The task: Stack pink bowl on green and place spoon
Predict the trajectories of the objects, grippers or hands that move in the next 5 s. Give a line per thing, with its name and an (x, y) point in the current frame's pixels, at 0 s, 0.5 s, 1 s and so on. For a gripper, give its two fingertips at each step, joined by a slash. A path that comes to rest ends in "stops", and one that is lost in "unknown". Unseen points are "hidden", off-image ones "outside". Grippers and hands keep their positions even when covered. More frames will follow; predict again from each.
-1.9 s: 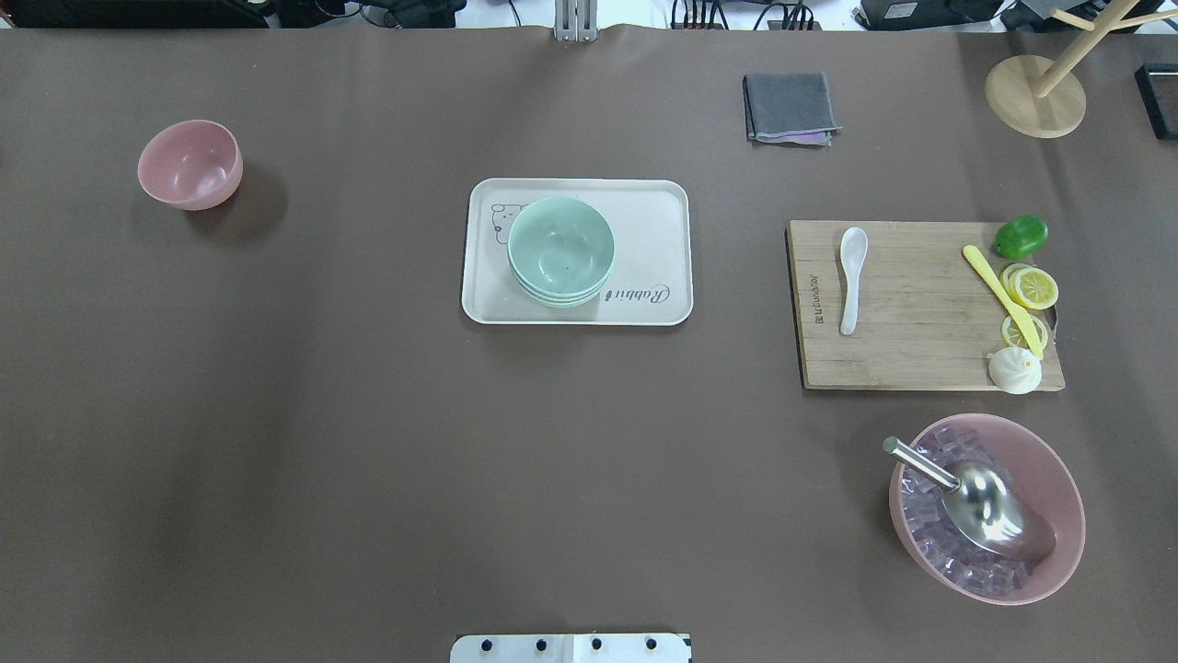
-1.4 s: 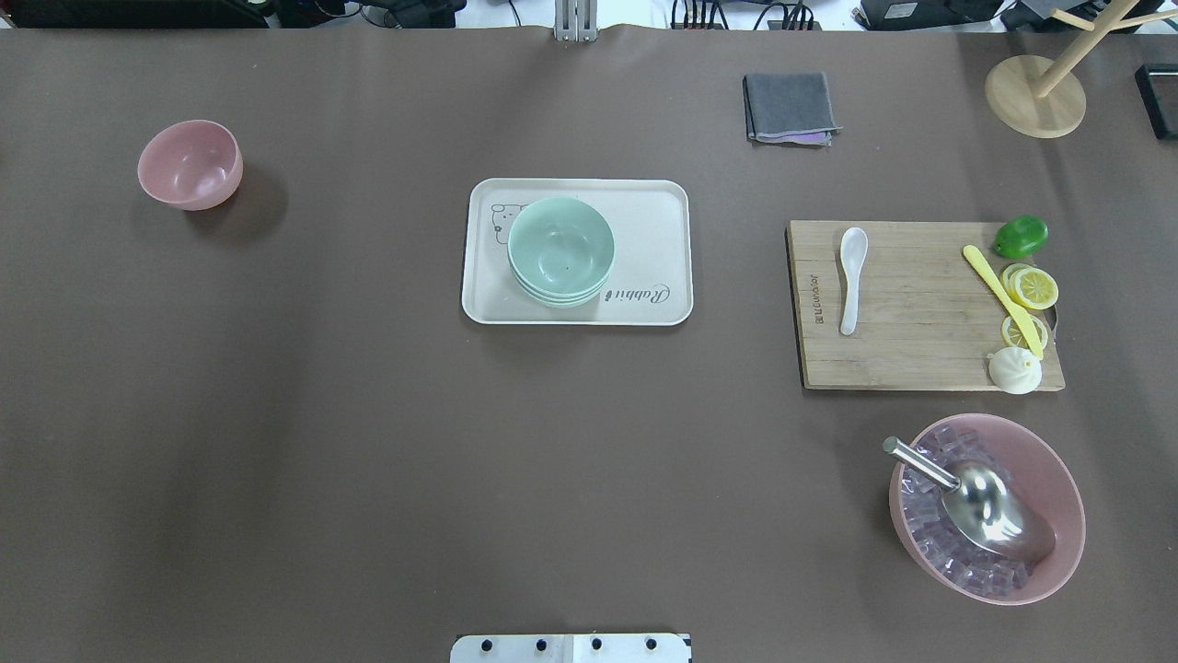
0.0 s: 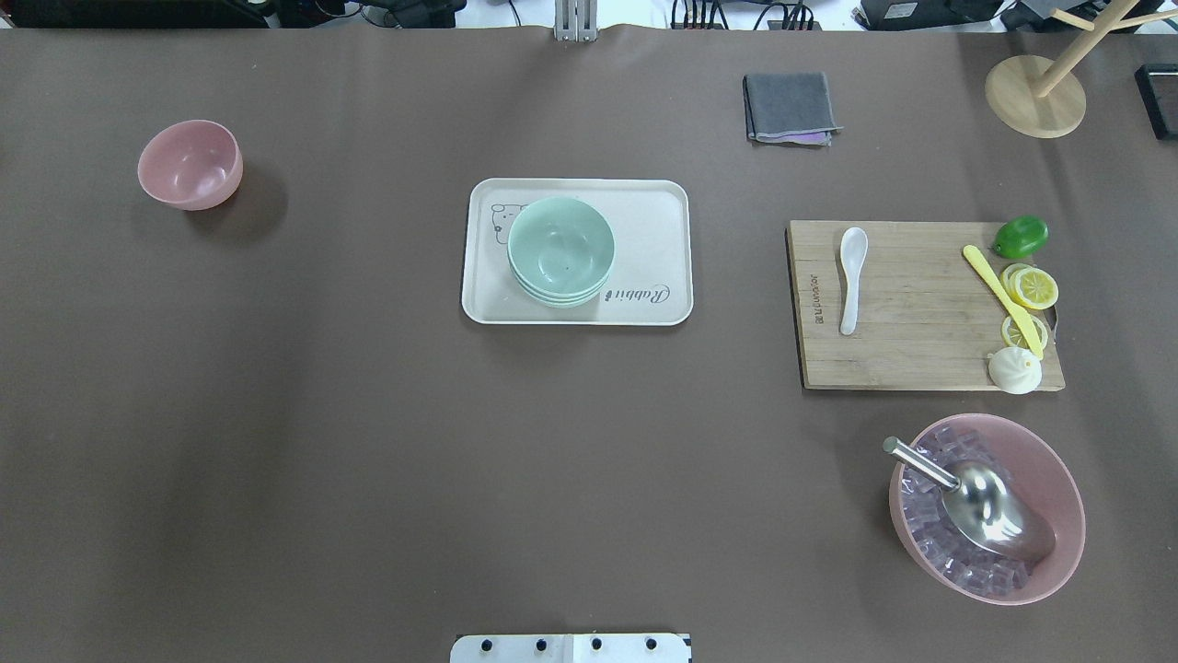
robot's left gripper: outside outside outside outside outside outside outside/(12, 141) (75, 142)/(136, 142) (102, 157)/(163, 156) (120, 169)/(159, 169) (146, 178)/(152, 178)

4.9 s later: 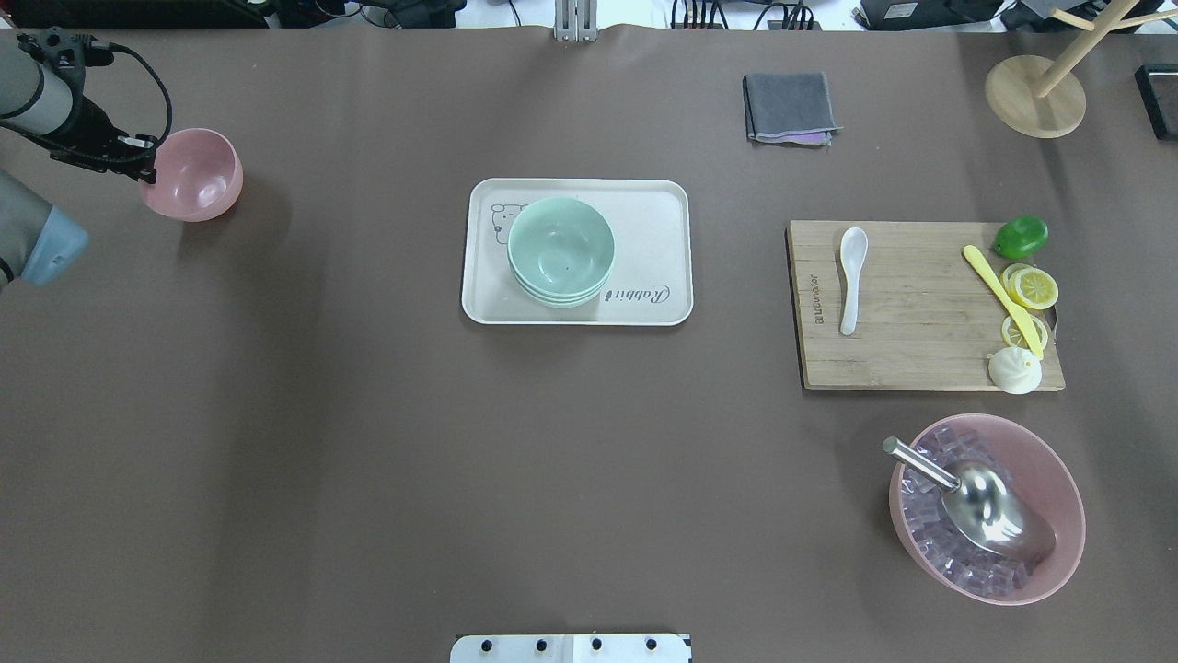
small pink bowl: (191, 175) (172, 144) (163, 118) (169, 103) (191, 81) (203, 73) (206, 72) (207, 71) (209, 70) (219, 65) (236, 55)
white spoon: (852, 276) (852, 276) (852, 276) (852, 276) (852, 276) (852, 276) (852, 276) (852, 276) (853, 277) (855, 264) (857, 240)
robot's left gripper: (143, 178)/(154, 178) (131, 157)/(134, 156) (112, 126)/(115, 125) (119, 115)/(122, 114) (141, 97)/(144, 96) (156, 92)/(160, 90) (158, 91)/(161, 89) (159, 89)/(162, 88) (160, 89)/(163, 87) (161, 89)/(164, 88) (169, 82)/(172, 81)
robot's right gripper: outside outside (1120, 178)/outside (931, 174)/(1005, 185) (854, 225)/(923, 231) (831, 258)/(895, 261) (823, 274)/(882, 278) (825, 282)/(879, 292) (835, 289)/(878, 296) (844, 292)/(855, 293) (840, 266)/(852, 269)

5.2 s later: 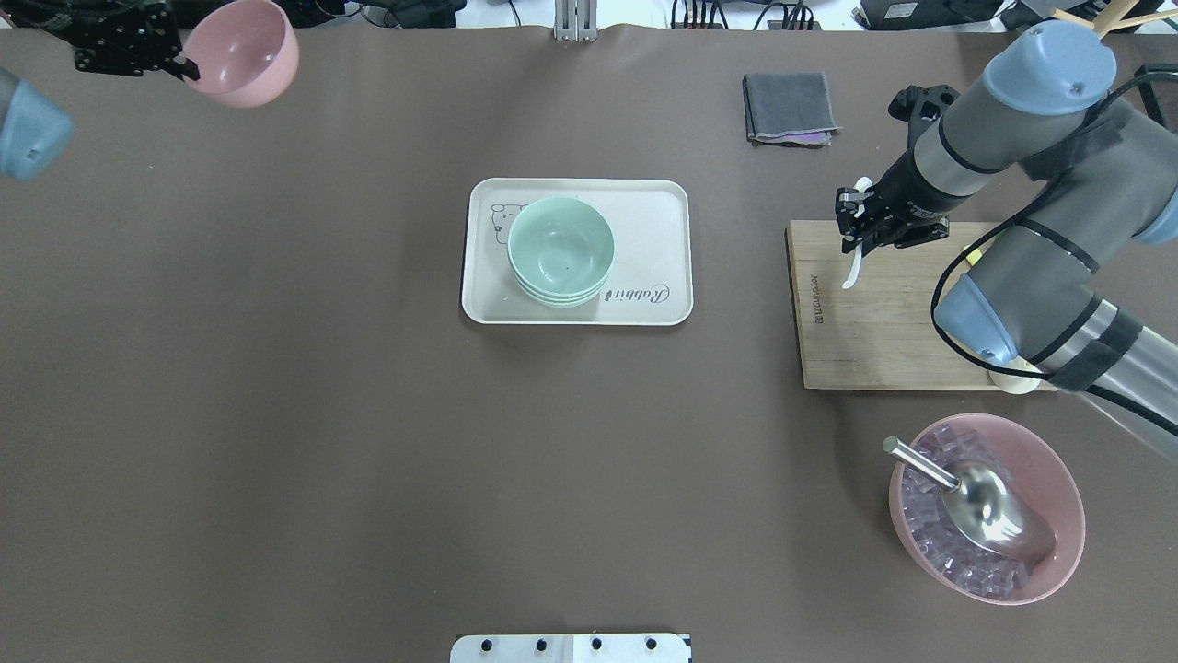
small pink bowl: (241, 52) (380, 103) (513, 154) (563, 197) (566, 210) (567, 221) (567, 227) (564, 238) stops
white spoon: (858, 232) (870, 204) (881, 178) (877, 175) (876, 175) (876, 175) (876, 175) (871, 171) (799, 161) (692, 147) (574, 184)
robot's left gripper: (195, 80)/(198, 78) (368, 135)/(371, 132) (469, 193)/(472, 191) (516, 226)/(519, 225) (518, 240)/(521, 239) (519, 249)/(522, 248) (518, 248)/(522, 246) (497, 248)/(534, 228) (467, 224)/(523, 190) (393, 194)/(445, 158) (365, 193)/(417, 159)
robot's right gripper: (846, 249)/(857, 252) (867, 211)/(878, 214) (869, 197)/(880, 200) (866, 194)/(877, 197) (865, 193)/(876, 196) (864, 194)/(876, 196) (864, 194)/(876, 196) (862, 192)/(874, 194) (838, 172)/(850, 175) (701, 158)/(713, 161) (562, 178)/(573, 187)

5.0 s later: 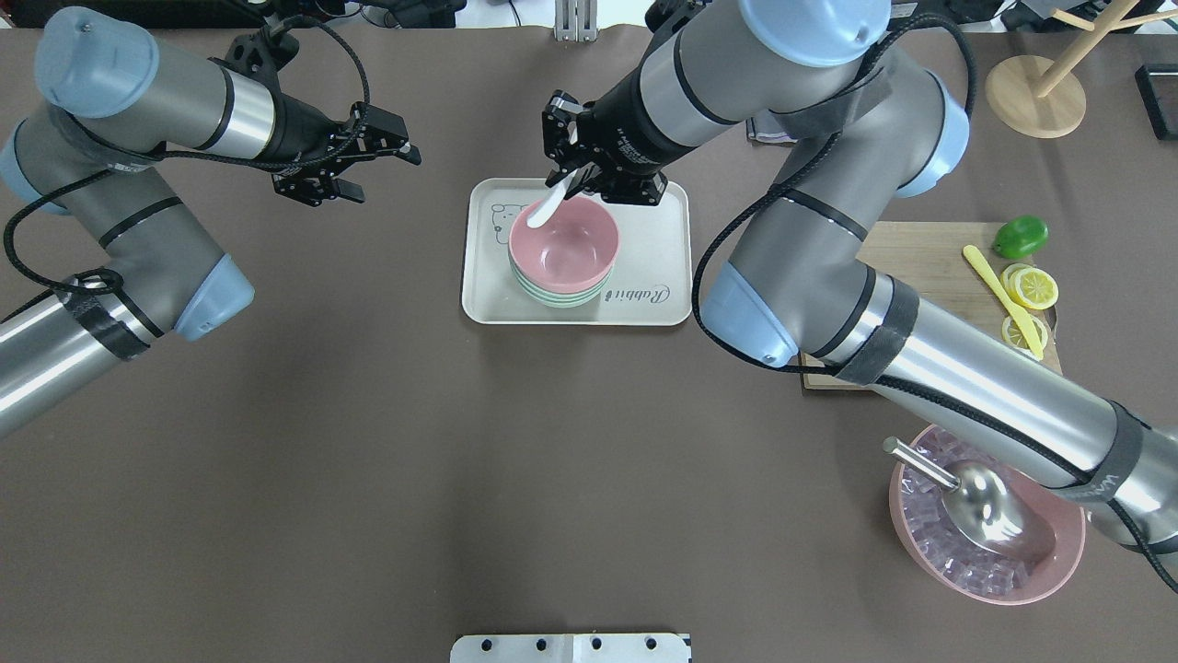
white spoon: (565, 188) (543, 244) (551, 273) (572, 263) (573, 271) (565, 263) stops
robot's left gripper: (365, 194)/(417, 159) (361, 193)/(412, 158) (359, 193)/(410, 159) (356, 197)/(407, 162) (355, 198)/(406, 163) (351, 198)/(402, 165) (216, 178)/(270, 156) outside/(63, 161) outside outside outside
robot's right gripper: (557, 182)/(568, 191) (539, 256)/(551, 263) (546, 268)/(560, 274) (566, 258)/(579, 262) (558, 255)/(591, 264) (549, 233)/(625, 253) (697, 221)/(772, 234) (901, 239)/(978, 231) (1084, 237)/(1158, 228) outside outside

